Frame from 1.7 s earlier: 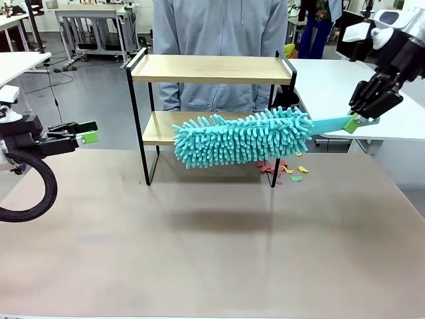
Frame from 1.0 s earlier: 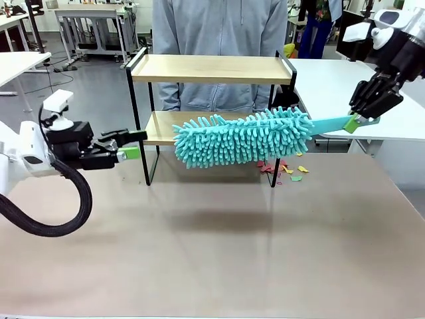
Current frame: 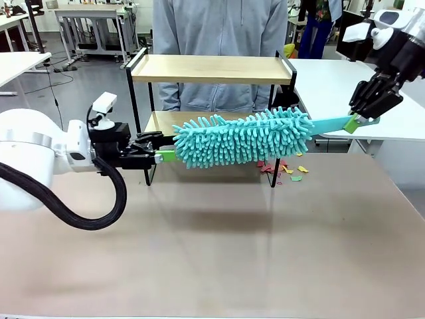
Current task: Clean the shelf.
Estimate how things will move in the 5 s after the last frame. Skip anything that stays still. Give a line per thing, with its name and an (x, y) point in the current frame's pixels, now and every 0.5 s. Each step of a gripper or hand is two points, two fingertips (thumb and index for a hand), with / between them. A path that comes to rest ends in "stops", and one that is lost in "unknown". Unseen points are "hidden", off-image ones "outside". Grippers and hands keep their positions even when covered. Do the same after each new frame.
turquoise microfiber duster: (269, 136) (269, 136) (269, 136) (269, 138) (268, 137) (270, 139) (272, 140) (220, 95) (168, 50) (116, 5) (65, 18)
left gripper: (177, 156)/(182, 140) (197, 155)/(196, 138) (209, 154)/(205, 138) (211, 150)/(209, 141) (209, 146)/(207, 141) (209, 148)/(207, 142) (210, 148)/(208, 142) (165, 100)/(162, 95) (120, 52)/(117, 48) (75, 5)/(72, 1) (32, 24)/(29, 19)
right gripper: (347, 131)/(344, 125) (347, 131)/(344, 125) (347, 131)/(344, 125) (348, 132)/(345, 126) (347, 132)/(343, 126) (353, 126)/(341, 117) (403, 58)/(382, 43) (410, 55)/(392, 40) (418, 51)/(401, 37) (424, 48)/(411, 33) (424, 48)/(411, 33)

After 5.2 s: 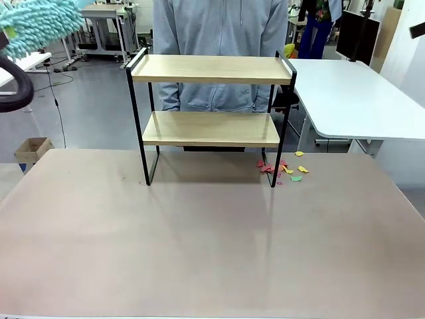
turquoise microfiber duster: (45, 23) (54, 61) (50, 78) (52, 80) (53, 81) (55, 81) (54, 82) (59, 82) (64, 82) stops
left gripper: (15, 31)/(11, 27) (38, 69)/(34, 65) (35, 87)/(31, 82) (37, 89)/(34, 84) (39, 90)/(35, 85) (40, 90)/(34, 84) (41, 87)/(31, 78) outside outside outside outside
human hand: outside outside outside outside (89, 87)/(100, 105) (88, 59)/(98, 75) (87, 60)/(97, 76) (92, 60)/(101, 76) (96, 60)/(106, 76) stops

